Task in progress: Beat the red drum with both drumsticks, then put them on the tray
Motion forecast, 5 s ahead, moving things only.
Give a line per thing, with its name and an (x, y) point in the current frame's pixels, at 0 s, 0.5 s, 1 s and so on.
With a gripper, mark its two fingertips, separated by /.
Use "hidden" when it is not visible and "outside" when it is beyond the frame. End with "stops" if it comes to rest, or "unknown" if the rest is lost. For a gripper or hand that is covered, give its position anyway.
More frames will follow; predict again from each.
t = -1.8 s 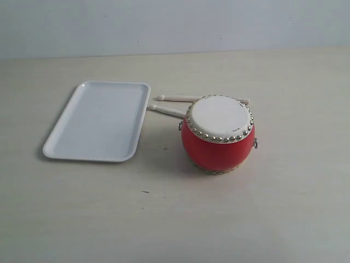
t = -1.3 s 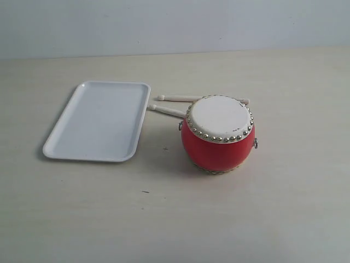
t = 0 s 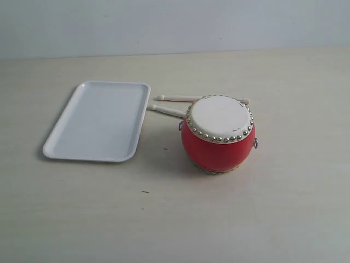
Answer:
robot's right gripper: outside outside outside outside outside outside outside (253, 15)/(254, 15) (207, 59)/(207, 59) (204, 87)/(204, 78) (204, 98)/(204, 87)

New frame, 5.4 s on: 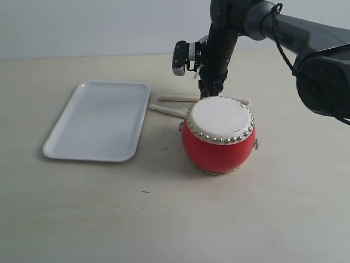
white wooden drumstick: (203, 100) (203, 100) (203, 100) (203, 100) (203, 100) (203, 100) (203, 75) (210, 33) (198, 27) (146, 53) (135, 52)
robot's right gripper: (205, 103)/(205, 92) (205, 103)/(205, 92) (204, 101)/(204, 90) (204, 102)/(205, 91) (204, 107)/(206, 96) (204, 105)/(205, 99) (203, 80)/(204, 74) (208, 32)/(212, 27) (189, 27)/(194, 24) (139, 60)/(142, 56) (125, 39)/(129, 37)

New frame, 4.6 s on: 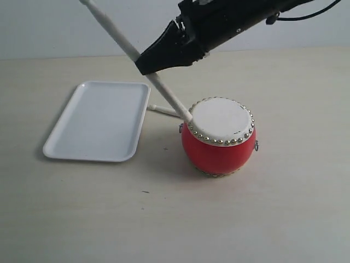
white wooden drumstick: (136, 59) (135, 50) (134, 42) (133, 41) (133, 41) (130, 36) (124, 29) (120, 22) (114, 21) (103, 27) (97, 31)
robot's left gripper: outside outside outside outside (13, 14)/(13, 14) (109, 56)/(121, 58) (116, 56)/(125, 60) (124, 59)/(133, 64) (124, 58)/(133, 62) (125, 58)/(134, 62) (128, 61)/(131, 62)
robot's right gripper: (136, 68)/(139, 64) (125, 39)/(129, 36) (124, 40)/(128, 37) (125, 41)/(128, 38) (124, 39)/(128, 36) (119, 33)/(123, 30) (112, 26)/(115, 24) (110, 17)/(113, 16) (107, 15)/(110, 14) (86, 28)/(90, 28) (86, 28)/(90, 28)

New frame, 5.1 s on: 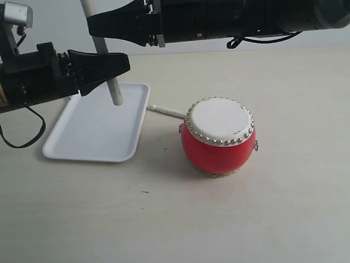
white wooden drumstick: (97, 31) (98, 32) (50, 10) (30, 4) stops
robot's left gripper: (128, 61)/(131, 62) (128, 62)/(131, 63) (68, 35)/(73, 36) (48, 29)/(55, 30) stops
robot's right gripper: (86, 28)/(90, 28) (81, 29)/(93, 27) (128, 18)/(152, 10) (175, 27)/(196, 7) (175, 82)/(188, 60) (197, 81)/(207, 62) (205, 106)/(212, 87) (197, 109)/(205, 91) (202, 113)/(209, 94) (196, 113)/(204, 96) (190, 104)/(199, 87)

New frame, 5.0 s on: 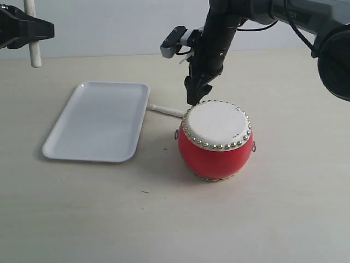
white wooden drumstick: (30, 4) (30, 4) (30, 4) (30, 4) (30, 4) (30, 4) (30, 4) (30, 4) (30, 5) (37, 18) (83, 68)
white wooden drumstick: (194, 117) (194, 117) (194, 117) (194, 117) (195, 116) (200, 110) (200, 108) (200, 90) (205, 46) (237, 35) (275, 92)
robot's left gripper: (48, 30)/(55, 30) (48, 30)/(55, 30) (48, 30)/(55, 30) (48, 30)/(55, 30) (48, 30)/(55, 30) (48, 30)/(55, 30) (48, 30)/(55, 30) (48, 30)/(55, 30) (49, 30)/(55, 30) (31, 43)/(40, 45) (41, 99)/(51, 103)
robot's right gripper: (191, 105)/(200, 88) (185, 104)/(197, 88) (181, 109)/(192, 93) (183, 114)/(193, 96) (185, 121)/(194, 103) (193, 114)/(196, 109) (194, 112)/(196, 107) (192, 92)/(195, 87) (193, 46)/(198, 41) (227, 24)/(234, 20) (257, 59)/(265, 55)

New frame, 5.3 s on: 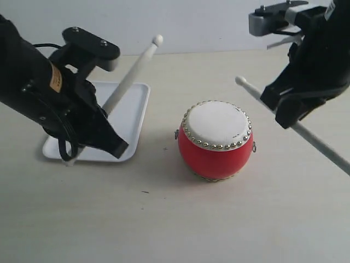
white wooden drumstick: (113, 101) (128, 120) (142, 140) (154, 154) (156, 143) (153, 131) (157, 139) (155, 118) (156, 150) (150, 102) (151, 150)
white wooden drumstick: (300, 129) (299, 136) (297, 143) (296, 148) (294, 153) (285, 173) (278, 156) (270, 159) (270, 141) (255, 172) (262, 117)
robot's left gripper: (98, 136)/(106, 142) (112, 189)/(119, 196) (130, 186)/(137, 193) (134, 182)/(141, 189) (133, 174)/(140, 181) (132, 165)/(139, 173) (137, 161)/(144, 169) (131, 166)/(139, 174) (134, 182)/(141, 189) (128, 144)/(136, 152) (128, 206)/(134, 213)
robot's right gripper: (280, 126)/(288, 121) (291, 165)/(300, 160) (274, 142)/(282, 138) (274, 140)/(282, 136) (273, 138)/(281, 133) (271, 160)/(279, 155) (263, 160)/(271, 156) (260, 148)/(268, 144) (261, 151)/(269, 147) (247, 173)/(255, 170) (262, 98)/(271, 94)

